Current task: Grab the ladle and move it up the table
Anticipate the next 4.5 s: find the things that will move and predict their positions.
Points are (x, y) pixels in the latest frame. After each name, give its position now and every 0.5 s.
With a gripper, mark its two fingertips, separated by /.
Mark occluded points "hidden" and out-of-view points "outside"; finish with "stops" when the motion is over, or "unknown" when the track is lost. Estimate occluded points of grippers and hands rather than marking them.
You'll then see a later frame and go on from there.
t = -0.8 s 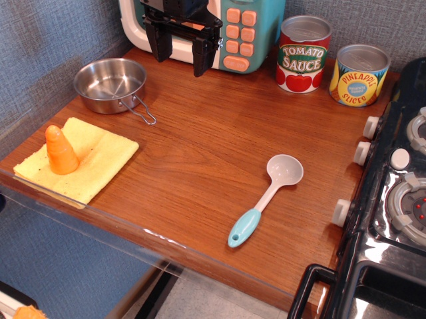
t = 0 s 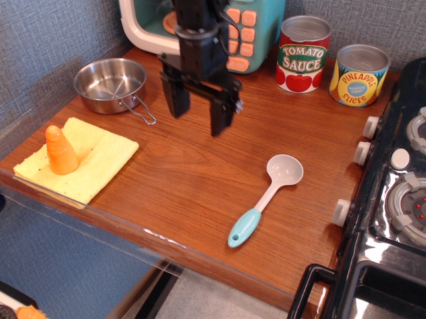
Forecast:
white ladle with light blue handle: (267, 199) (267, 199) (267, 199) (266, 198) (264, 197) (254, 191) (252, 181) (300, 111) (309, 113) (308, 120)
black robot gripper: (177, 117)/(217, 136) (192, 155)/(236, 176) (207, 193)/(255, 217) (205, 210)/(254, 234) (202, 217)/(251, 241) (216, 222)/(239, 232) (216, 211)/(238, 222) (267, 144)/(289, 151) (280, 142)/(302, 149) (274, 143)/(309, 154)

